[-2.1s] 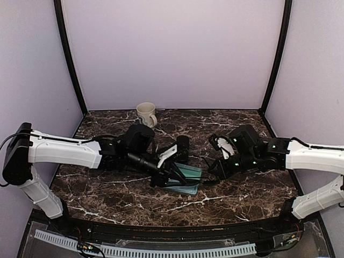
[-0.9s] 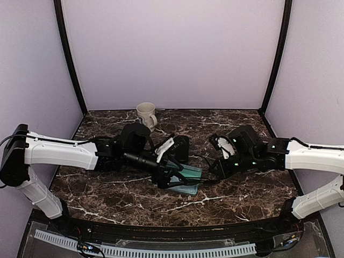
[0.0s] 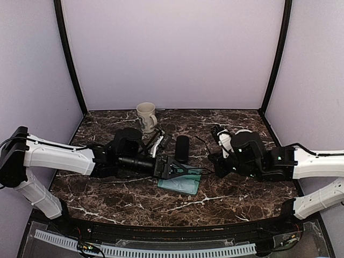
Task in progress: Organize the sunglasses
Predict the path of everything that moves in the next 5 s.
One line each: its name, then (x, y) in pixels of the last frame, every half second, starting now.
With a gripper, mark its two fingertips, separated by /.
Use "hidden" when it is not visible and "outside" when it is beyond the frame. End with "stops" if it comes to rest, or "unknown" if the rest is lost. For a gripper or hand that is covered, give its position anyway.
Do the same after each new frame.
dark sunglasses: (210, 162) (209, 164) (209, 164) (209, 164) (209, 164) (210, 163) (206, 166) (200, 173) (197, 178) stops
robot's left gripper: (177, 172)/(187, 172) (181, 177)/(189, 175) (183, 179)/(190, 176) (183, 179)/(191, 177) (183, 179)/(191, 177) (185, 179)/(191, 178) (184, 179)/(190, 179) (183, 181)/(189, 181) stops
robot's right gripper: (209, 156)/(209, 156) (208, 159)/(208, 159) (207, 159)/(208, 159) (208, 159)/(208, 159) (208, 158)/(209, 158) (209, 158)/(209, 158) (206, 161)/(209, 159) (204, 165)/(211, 161) (208, 164)/(215, 162) (209, 170)/(216, 170) (212, 172)/(219, 172)

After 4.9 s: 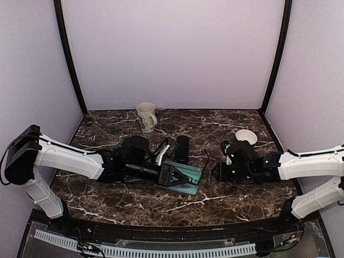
dark sunglasses: (196, 176) (195, 176) (190, 178) (188, 179) (188, 178) (189, 175) (190, 172) (190, 170) (191, 169) (192, 170) (192, 174)
robot's left gripper: (183, 180)/(188, 181) (185, 180)/(189, 181) (185, 180)/(189, 181) (185, 180)/(189, 181) (185, 180)/(189, 180) (186, 180)/(190, 179) (188, 179)/(191, 177) (188, 178)/(191, 176) (188, 177)/(192, 176) (184, 180)/(190, 180) (175, 182)/(182, 183)
robot's right gripper: (212, 171)/(219, 171) (203, 166)/(209, 166) (194, 172)/(199, 171) (192, 175)/(198, 173) (200, 173)/(211, 164) (192, 188)/(200, 172) (186, 186)/(191, 175) (187, 184)/(189, 178) (189, 184)/(191, 179) (192, 181)/(194, 177) (195, 183)/(197, 179)

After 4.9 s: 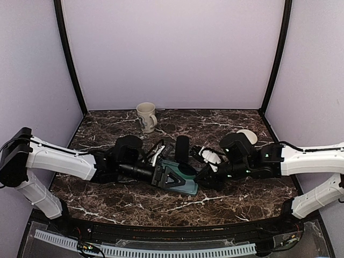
dark sunglasses: (193, 173) (182, 183) (177, 184) stops
robot's left gripper: (178, 182)/(184, 183) (151, 170)/(160, 171) (141, 163)/(151, 164) (140, 165)/(150, 165) (140, 168)/(150, 168) (140, 167)/(150, 167) (140, 167)/(150, 167) (141, 167)/(150, 167) (141, 168)/(150, 168) (142, 168)/(151, 168) (143, 170)/(153, 170)
robot's right gripper: (195, 181)/(197, 177) (185, 192)/(186, 189) (178, 187)/(179, 184) (180, 187)/(181, 184) (179, 187)/(180, 183) (180, 188)/(181, 184) (180, 189)/(182, 184) (180, 190)/(182, 183) (179, 190)/(182, 183) (179, 189)/(182, 181) (177, 188)/(182, 177)

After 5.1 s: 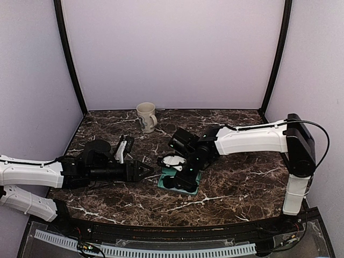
robot's right gripper: (177, 188)/(182, 178) (176, 193)/(183, 178) (175, 192)/(184, 175) (176, 193)/(186, 175) (177, 195)/(188, 174) (177, 193)/(187, 175) (176, 194)/(186, 176) (177, 193)/(185, 178) (176, 192)/(183, 180) (175, 194)/(182, 182) (173, 195)/(181, 182)

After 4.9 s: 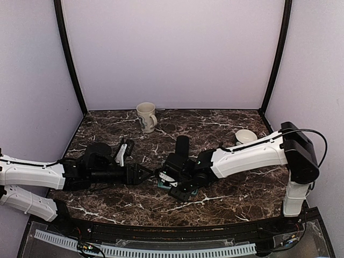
robot's left gripper: (143, 173)/(153, 173) (143, 173)/(153, 173) (143, 173)/(152, 173) (143, 174)/(153, 174) (143, 175)/(153, 175) (144, 176)/(154, 177) (151, 180)/(160, 182) (161, 173)/(169, 174) (165, 176)/(172, 178) (167, 181)/(174, 183) (167, 188)/(174, 190)
robot's right gripper: (174, 196)/(181, 184) (173, 193)/(185, 175) (176, 195)/(189, 176) (179, 197)/(191, 178) (179, 197)/(190, 180) (178, 195)/(191, 176) (183, 191)/(196, 175) (192, 168)/(204, 160) (190, 171)/(202, 163) stops

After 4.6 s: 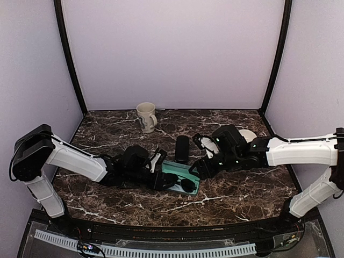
teal-lined glasses case: (180, 178) (180, 178) (180, 178) (180, 178) (180, 178) (181, 179) (182, 182) (181, 183) (181, 184) stops
robot's left gripper: (167, 182)/(174, 184) (167, 188)/(174, 191) (165, 178)/(173, 181) (154, 183)/(165, 188) (154, 185)/(164, 192) (158, 185)/(166, 190) (159, 185)/(167, 190) (159, 186)/(168, 190) stops
robot's right gripper: (190, 171)/(201, 164) (190, 173)/(201, 166) (190, 173)/(200, 167) (188, 170)/(195, 166) (185, 171)/(190, 167) (185, 171)/(189, 168) (184, 174)/(188, 171) (182, 177)/(186, 174) (180, 181)/(184, 177) (177, 185)/(182, 181) (168, 194)/(176, 188)

